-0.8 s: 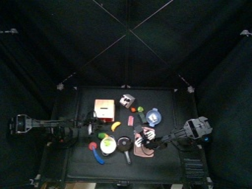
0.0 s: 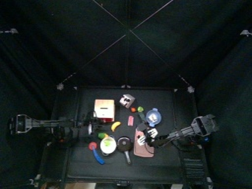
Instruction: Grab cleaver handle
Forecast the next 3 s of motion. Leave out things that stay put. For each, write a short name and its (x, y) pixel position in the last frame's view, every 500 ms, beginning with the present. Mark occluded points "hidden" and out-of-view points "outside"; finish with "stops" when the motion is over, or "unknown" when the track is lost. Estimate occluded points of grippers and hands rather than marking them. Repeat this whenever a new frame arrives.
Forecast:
robot's left gripper: (102, 125) (102, 125) (104, 123) (108, 114) (115, 103) (119, 98) (122, 96)
robot's right gripper: (143, 135) (142, 134) (145, 128) (148, 121) (148, 119) stops

